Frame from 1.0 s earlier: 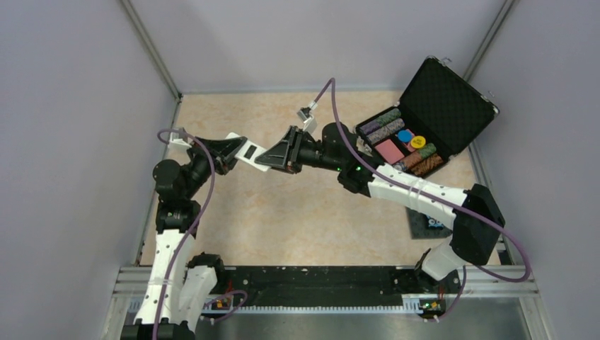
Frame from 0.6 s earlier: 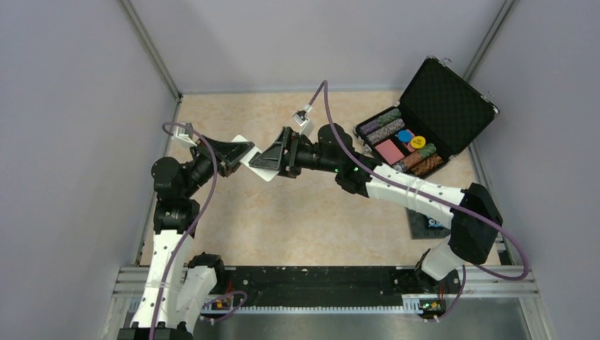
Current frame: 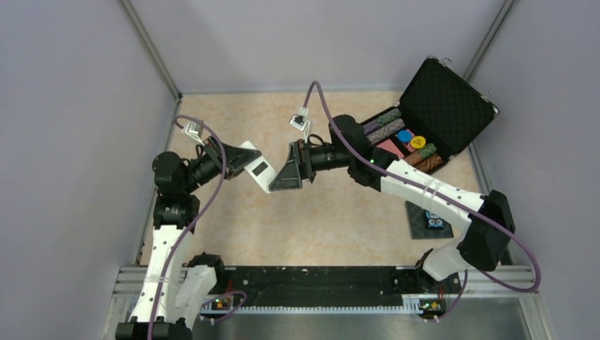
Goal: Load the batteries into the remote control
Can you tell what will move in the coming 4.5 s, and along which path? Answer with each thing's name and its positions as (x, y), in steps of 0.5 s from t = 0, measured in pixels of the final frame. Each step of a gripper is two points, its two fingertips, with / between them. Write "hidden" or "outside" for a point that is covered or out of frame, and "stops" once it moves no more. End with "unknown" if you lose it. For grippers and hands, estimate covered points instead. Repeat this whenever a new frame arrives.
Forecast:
white remote control: (259, 167) (260, 172) (260, 173) (260, 173) (261, 174) (267, 174) hidden hidden hidden (352, 182)
robot's left gripper: (260, 153)/(260, 151) (262, 158)/(262, 157) (262, 159)/(262, 158) (262, 159)/(262, 158) (262, 159)/(262, 158) (257, 165)/(263, 155) (225, 188)/(243, 171) (222, 190)/(241, 174) stops
robot's right gripper: (270, 187)/(277, 180) (270, 193)/(275, 188) (267, 189)/(270, 185) (266, 187)/(266, 186) (265, 187)/(266, 186) (266, 184)/(267, 183) (330, 187)/(334, 186) (358, 190)/(362, 188) (357, 187)/(361, 186) (338, 192)/(355, 187)

